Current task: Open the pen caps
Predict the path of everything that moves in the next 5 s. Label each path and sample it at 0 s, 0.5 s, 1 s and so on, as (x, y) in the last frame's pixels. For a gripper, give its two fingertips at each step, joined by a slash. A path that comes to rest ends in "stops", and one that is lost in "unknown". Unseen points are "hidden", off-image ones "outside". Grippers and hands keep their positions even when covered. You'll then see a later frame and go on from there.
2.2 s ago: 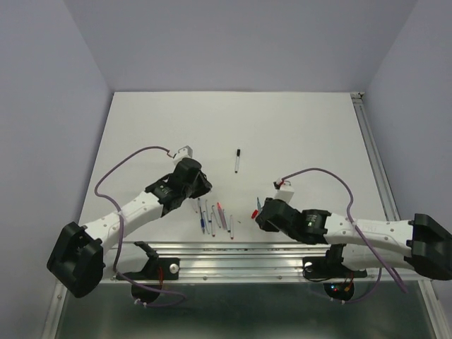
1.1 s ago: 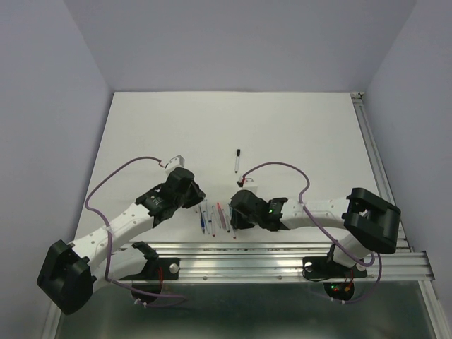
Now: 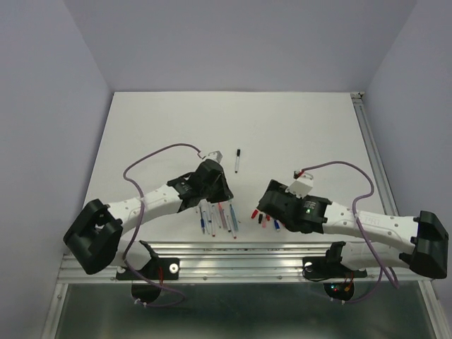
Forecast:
white marker with black end: (237, 161) (237, 161) (237, 161) (237, 161) (237, 161) (237, 161) (235, 163) (234, 171) (238, 188) (243, 195) (245, 197)
black marker cap: (238, 153) (238, 153) (238, 153) (238, 153) (238, 153) (237, 153) (235, 154) (233, 162) (235, 178) (240, 187) (242, 189)
robot's left gripper: (230, 196)/(232, 195) (247, 208)/(249, 208) (248, 209)/(252, 209) (243, 196)/(256, 197) (229, 154)/(243, 153) (234, 149)/(242, 149) (237, 149)/(237, 149) (232, 159)/(232, 159) (237, 176)/(237, 176) (240, 178)/(240, 178) (239, 181)/(243, 181)
robot's right gripper: (263, 199)/(286, 209) (273, 197)/(295, 209) (272, 198)/(294, 209) (273, 196)/(295, 208) (273, 197)/(295, 208) (274, 198)/(296, 208) (273, 196)/(295, 206) (265, 200)/(287, 206) (238, 206)/(258, 204) (233, 209)/(249, 206) (242, 206)/(243, 206)

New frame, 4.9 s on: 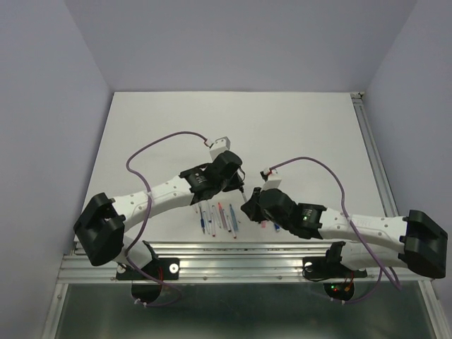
white marker with black end: (244, 197) (245, 197) (245, 197) (235, 223) (240, 225) (242, 219) (238, 221) hidden (238, 224) stops
robot's left gripper: (240, 180)/(241, 180) (242, 184)/(247, 183) (244, 182)/(247, 182) (228, 151)/(230, 150) (219, 152)/(221, 151) (205, 185)/(207, 184) (201, 188)/(203, 187) (202, 189)/(204, 188) (205, 190)/(207, 189) (227, 195)/(229, 195) (263, 198)/(265, 199)
robot's right gripper: (242, 206)/(243, 206) (241, 202)/(243, 202) (241, 201)/(242, 201) (228, 239)/(230, 238) (240, 232)/(241, 232) (239, 225)/(240, 225) (240, 227)/(242, 226) (234, 228)/(240, 227) (235, 225)/(243, 224) (252, 205)/(276, 211) (273, 197)/(295, 207)

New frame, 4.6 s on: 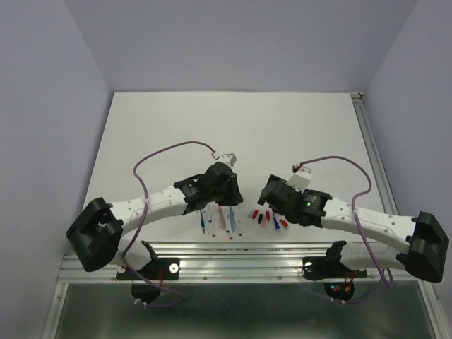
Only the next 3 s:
robot's left gripper: (239, 198)/(241, 198) (269, 201)/(271, 202) (270, 204)/(273, 205) (268, 202)/(274, 204) (242, 169)/(263, 172) (154, 168)/(172, 153) (153, 174)/(170, 158)
robot's right gripper: (263, 196)/(286, 206) (275, 197)/(297, 208) (280, 198)/(301, 210) (281, 197)/(301, 209) (282, 196)/(302, 208) (291, 196)/(313, 209) (298, 193)/(319, 207)

